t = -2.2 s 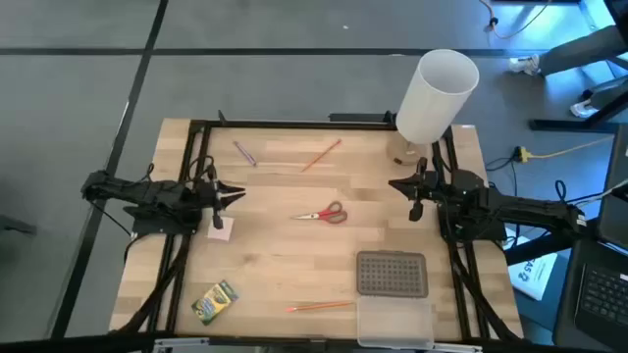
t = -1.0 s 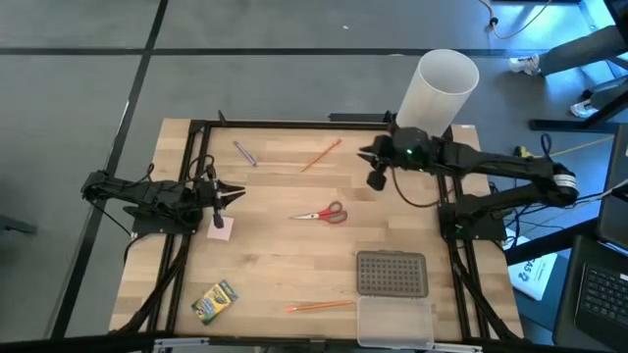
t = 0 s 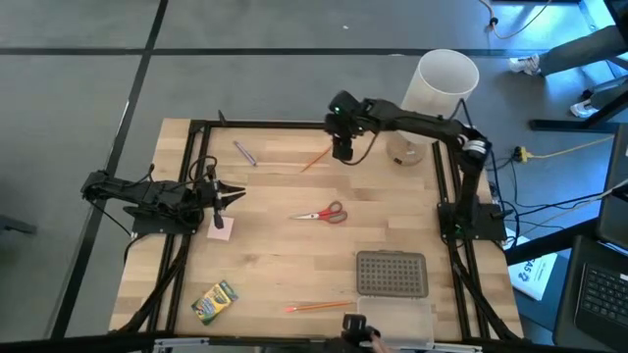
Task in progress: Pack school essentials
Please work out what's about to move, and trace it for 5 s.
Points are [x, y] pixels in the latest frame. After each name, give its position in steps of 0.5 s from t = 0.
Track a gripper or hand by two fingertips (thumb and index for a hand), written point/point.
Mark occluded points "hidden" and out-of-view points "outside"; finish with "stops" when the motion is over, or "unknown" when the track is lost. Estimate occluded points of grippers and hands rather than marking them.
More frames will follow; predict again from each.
orange pencil: [322, 156] [322, 156] [322, 156] [322, 156] [322, 156] [322, 156] [323, 159] [324, 161] [328, 162] [332, 161] [335, 161]
human hand: [372, 347]/[373, 334] [370, 342]/[370, 325] [372, 338]/[368, 318] [370, 335]/[366, 313] [368, 336]/[364, 314] [364, 338]/[361, 316] [361, 340]/[358, 320] stops
robot's right gripper: [333, 141]/[334, 132] [334, 136]/[335, 125] [333, 143]/[334, 134] [338, 147]/[338, 138] [337, 148]/[337, 138] [334, 150]/[334, 141] [332, 152]/[332, 143] [333, 156]/[333, 147] [330, 163]/[329, 154] [343, 158]/[342, 149] [336, 152]/[336, 144]

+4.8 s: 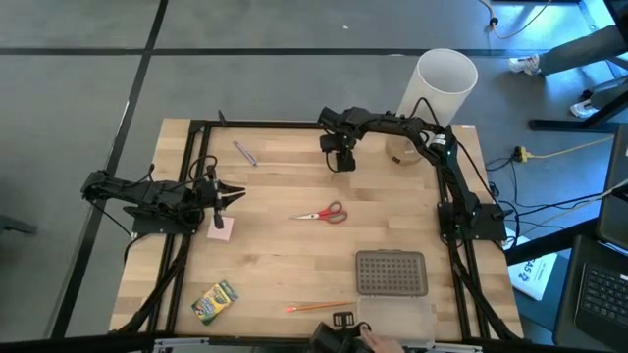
human hand: [362, 345]/[361, 329] [364, 341]/[361, 322] [377, 337]/[371, 316] [375, 337]/[369, 317] [372, 337]/[367, 318] [370, 340]/[365, 322] [370, 342]/[365, 325] [371, 345]/[367, 328] [373, 347]/[369, 331] [371, 351]/[368, 339] outside
robot's right gripper: [340, 159]/[339, 151] [340, 145]/[339, 137] [350, 148]/[348, 140] [345, 152]/[343, 144] [346, 152]/[344, 145] [344, 156]/[342, 149] [344, 156]/[343, 151] [344, 156]/[343, 154] [344, 156]/[344, 154] [341, 155]/[341, 153] [338, 169]/[338, 167]

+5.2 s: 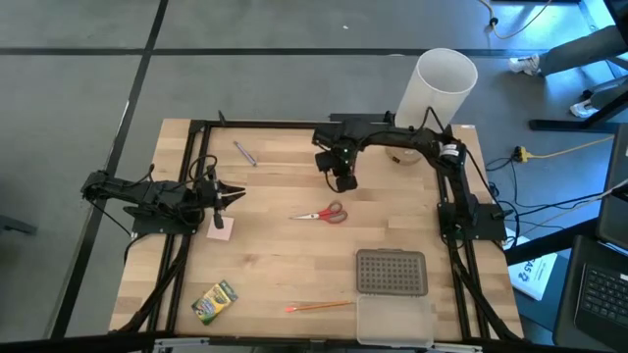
orange pencil: [338, 174] [345, 191] [356, 209] [373, 234] [384, 259] [387, 279] [391, 300] [394, 311] [395, 309] hidden hidden
robot's left gripper: [245, 190]/[246, 193] [246, 191]/[246, 194] [251, 198]/[251, 201] [262, 203]/[262, 207] [281, 222]/[281, 226] [296, 239]/[295, 243] stops
robot's right gripper: [336, 177]/[336, 175] [342, 190]/[341, 189] [360, 211]/[360, 209] [381, 239]/[381, 237] [394, 270]/[394, 268] [405, 296]/[405, 294] [409, 316]/[409, 313] [407, 313]/[407, 311] [401, 308]/[401, 306] [400, 308]/[400, 305] [396, 306]/[396, 299]

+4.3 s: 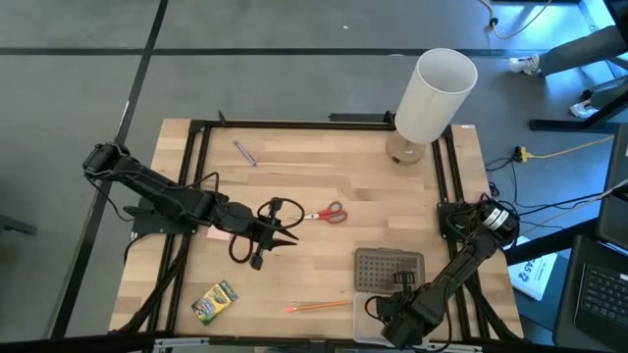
robot's left gripper: [298, 240]/[297, 244] [298, 240]/[297, 244] [297, 243]/[296, 246] [297, 241]/[296, 245] [292, 241]/[291, 245] [281, 242]/[281, 245] [271, 264]/[269, 268] [263, 282]/[262, 285] [264, 288]/[263, 291] [261, 292]/[260, 296] [261, 292]/[260, 296]
robot's right gripper: [400, 307]/[400, 305] [400, 309]/[399, 302] [397, 306]/[396, 299] [385, 310]/[385, 303] [362, 284]/[364, 276] [345, 270]/[345, 263] [323, 294]/[321, 286] [313, 301]/[310, 293] [299, 312]/[297, 305] [296, 313]/[293, 301] [293, 314]/[290, 301]

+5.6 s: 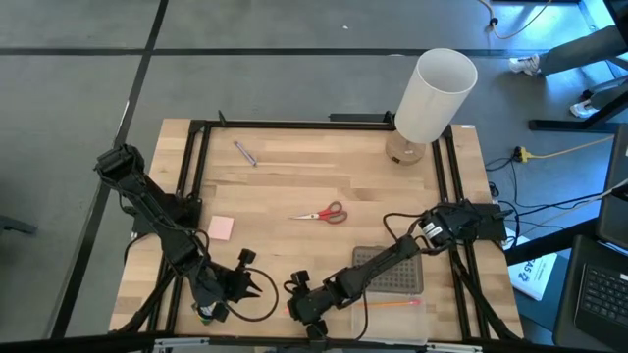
robot's left gripper: [261, 292]/[260, 296] [261, 292]/[260, 296] [261, 292]/[260, 296] [261, 292]/[260, 296] [261, 292]/[260, 296] [261, 292]/[260, 296] [261, 293]/[260, 296] [264, 294]/[262, 297] [278, 287]/[277, 291] stops
robot's right gripper: [292, 316]/[289, 303] [292, 308]/[290, 300] [292, 304]/[291, 301] [290, 304]/[290, 301] [288, 300]/[288, 298] [293, 303]/[292, 300] [311, 307]/[310, 304] [343, 310]/[343, 306] [365, 317]/[365, 313] [366, 313]/[366, 309] [361, 311]/[361, 308]

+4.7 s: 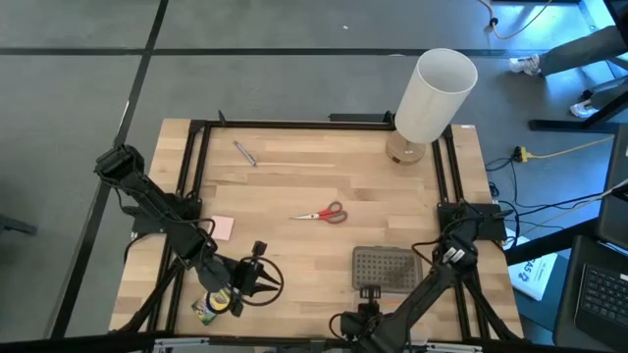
robot's left gripper: [280, 285]/[279, 289] [280, 285]/[279, 289] [280, 285]/[279, 289] [280, 285]/[279, 289] [280, 286]/[278, 289] [280, 286]/[278, 289] [280, 286]/[278, 289] [286, 265]/[285, 269] [283, 241]/[282, 245] [281, 238]/[280, 242] [278, 225]/[278, 229]
robot's right gripper: [363, 312]/[363, 309] [361, 310]/[361, 307] [361, 310]/[361, 305] [360, 309]/[360, 302] [360, 310]/[361, 302] [379, 315]/[380, 307] [390, 322]/[392, 315] [371, 296]/[373, 288] [344, 262]/[344, 254] [334, 244]/[333, 237] [332, 228]/[332, 221]

